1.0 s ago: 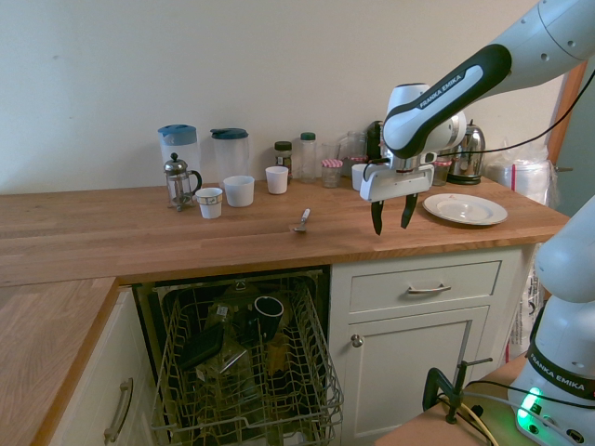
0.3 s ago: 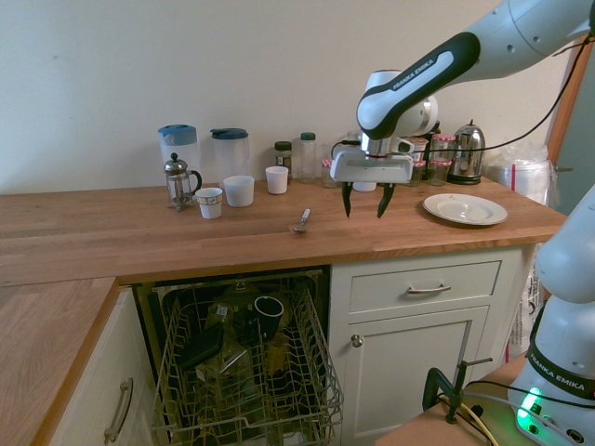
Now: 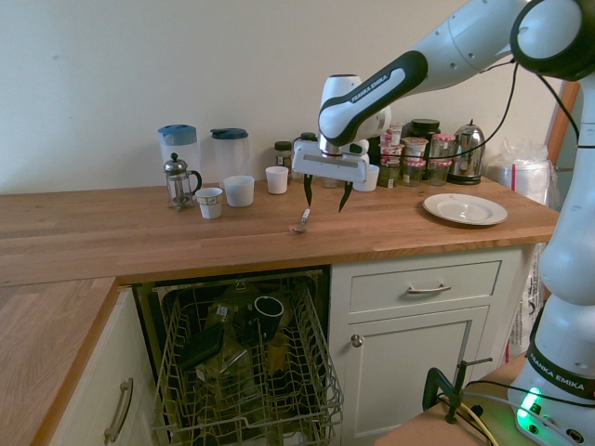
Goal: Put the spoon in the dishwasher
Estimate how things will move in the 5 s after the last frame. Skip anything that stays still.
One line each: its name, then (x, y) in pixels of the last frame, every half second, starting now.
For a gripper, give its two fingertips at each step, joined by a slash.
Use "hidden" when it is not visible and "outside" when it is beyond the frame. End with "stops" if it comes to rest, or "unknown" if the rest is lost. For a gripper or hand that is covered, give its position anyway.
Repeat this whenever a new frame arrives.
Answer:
metal spoon with white handle: (302, 221) (302, 221) (302, 221) (302, 221) (302, 221) (302, 220) (300, 231) (291, 264) (285, 300) (287, 344) (289, 372)
robot gripper: (310, 206)/(338, 212) (300, 214)/(327, 219) (290, 221)/(315, 227) (290, 224)/(314, 229) (294, 225)/(307, 228) (300, 223)/(305, 224) (297, 234)/(303, 234) (286, 266)/(296, 265) (279, 301)/(290, 299) (283, 344)/(292, 342) (285, 372)/(294, 369)

